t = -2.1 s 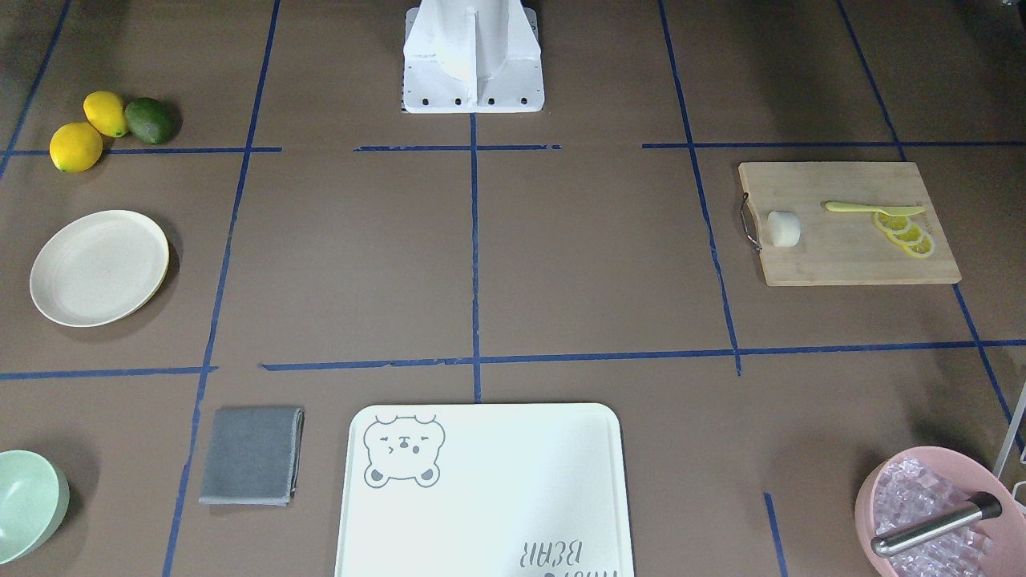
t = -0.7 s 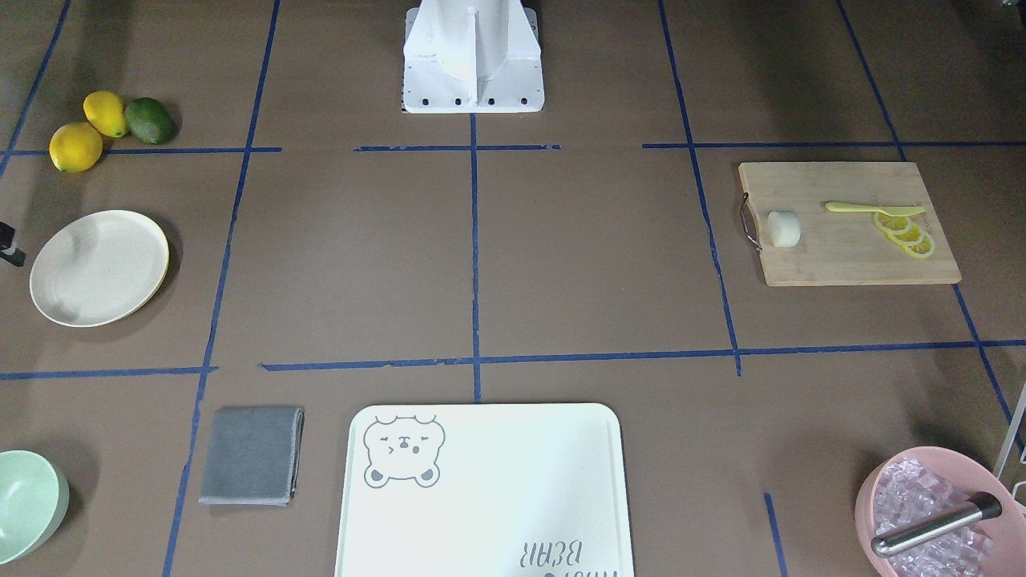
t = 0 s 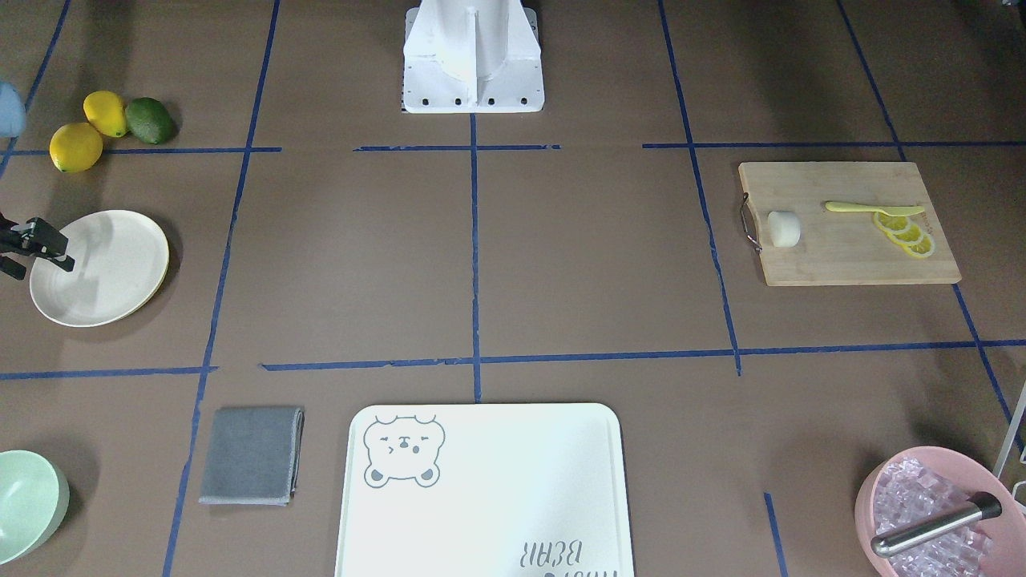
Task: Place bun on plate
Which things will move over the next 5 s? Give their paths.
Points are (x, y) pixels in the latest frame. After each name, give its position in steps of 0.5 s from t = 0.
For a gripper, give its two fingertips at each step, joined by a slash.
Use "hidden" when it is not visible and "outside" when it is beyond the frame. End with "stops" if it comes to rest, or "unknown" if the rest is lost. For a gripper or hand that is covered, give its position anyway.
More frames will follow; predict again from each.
round white plate: (99, 268) (160, 267) (220, 267) (281, 266) (381, 261) (483, 255) stops
robot's right gripper: (69, 266)/(22, 274) (62, 270)/(58, 271) (98, 273)/(96, 274) (205, 284)/(203, 285) (360, 274)/(358, 274) (424, 253)/(422, 254) (429, 256)/(413, 258) (388, 283)/(331, 285) (257, 294)/(186, 303) (45, 282)/outside outside

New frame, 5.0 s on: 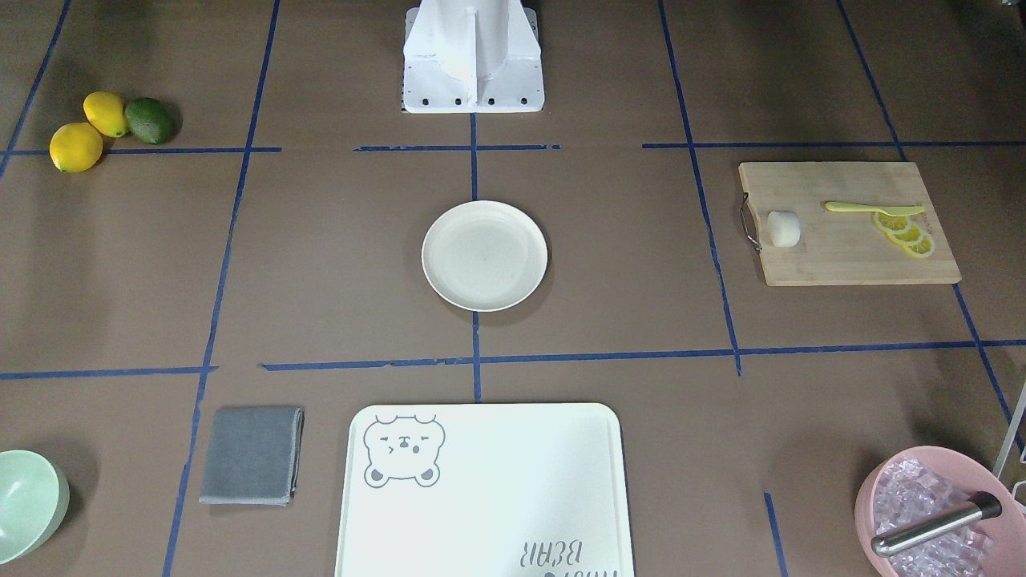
small white bun: (782, 229) (782, 229) (782, 229) (782, 229) (777, 230) (763, 233) (748, 235) (698, 235) (580, 229) (517, 238) (481, 253)
robot's left gripper: outside outside/(1018, 199) (969, 231)/(915, 218) (861, 229)/(809, 223) (820, 226)/(769, 220) (800, 226)/(765, 222) (775, 227)/(764, 226) (703, 232)/(691, 231) (548, 219)/(537, 219) (484, 234)/(472, 235) (482, 253)/(463, 254)

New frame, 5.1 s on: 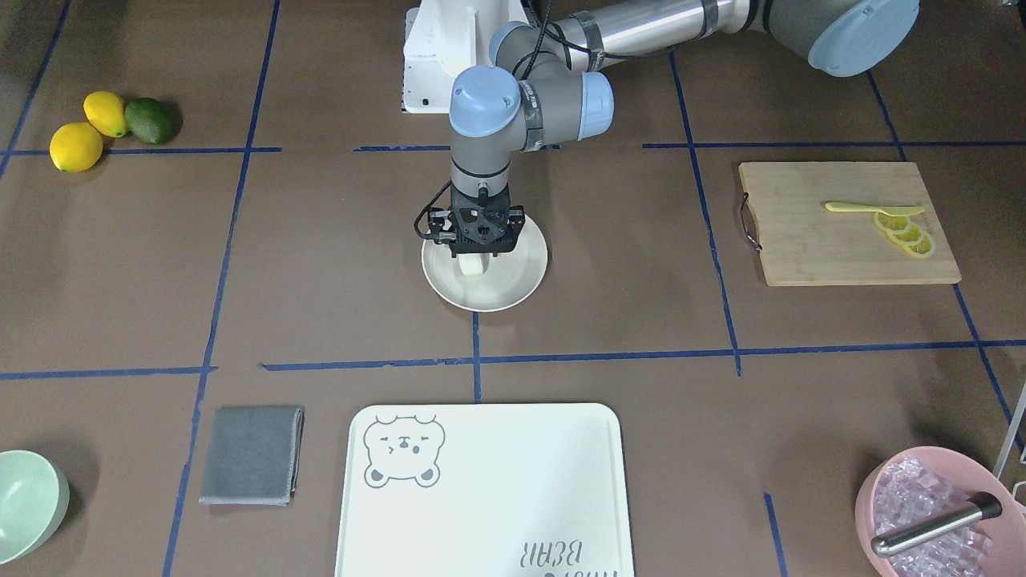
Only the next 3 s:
robot's left gripper: (490, 254)/(460, 254) (527, 228)/(470, 227) (678, 209)/(616, 197) (905, 223)/(836, 204) outside outside outside

